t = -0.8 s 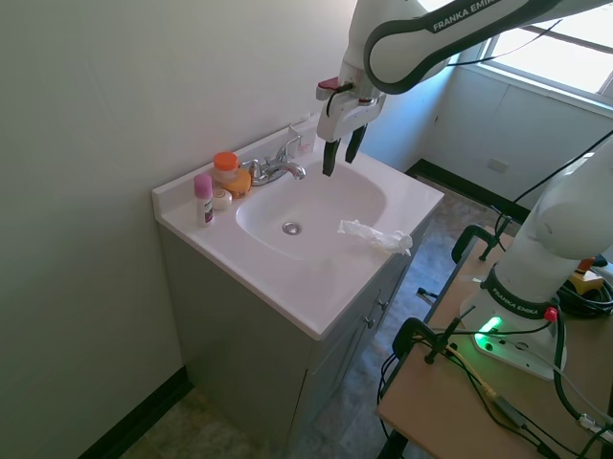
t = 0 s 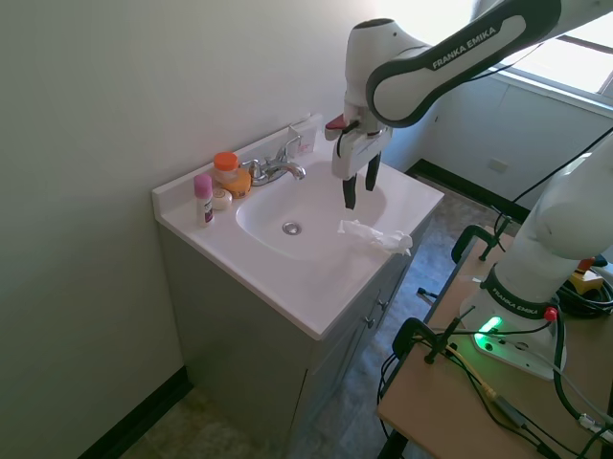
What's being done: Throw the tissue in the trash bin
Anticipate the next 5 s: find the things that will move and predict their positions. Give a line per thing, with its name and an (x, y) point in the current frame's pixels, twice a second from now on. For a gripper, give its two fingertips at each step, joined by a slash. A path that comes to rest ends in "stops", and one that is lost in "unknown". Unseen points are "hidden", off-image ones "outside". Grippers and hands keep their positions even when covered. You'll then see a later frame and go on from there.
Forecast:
crumpled white tissue: (376, 236) (377, 236) (378, 236) (378, 236) (377, 230) (377, 214) (391, 144) (407, 113) (407, 128) (397, 148) hidden
gripper: (370, 186)/(352, 203) (381, 212)/(365, 231) (382, 221)/(367, 241) (381, 225)/(369, 241) (377, 228)/(371, 235) (370, 218)/(369, 218) (383, 139)/(383, 139) (406, 105)/(406, 105) (405, 122)/(405, 122) (394, 143)/(394, 143) (389, 145)/(385, 145)

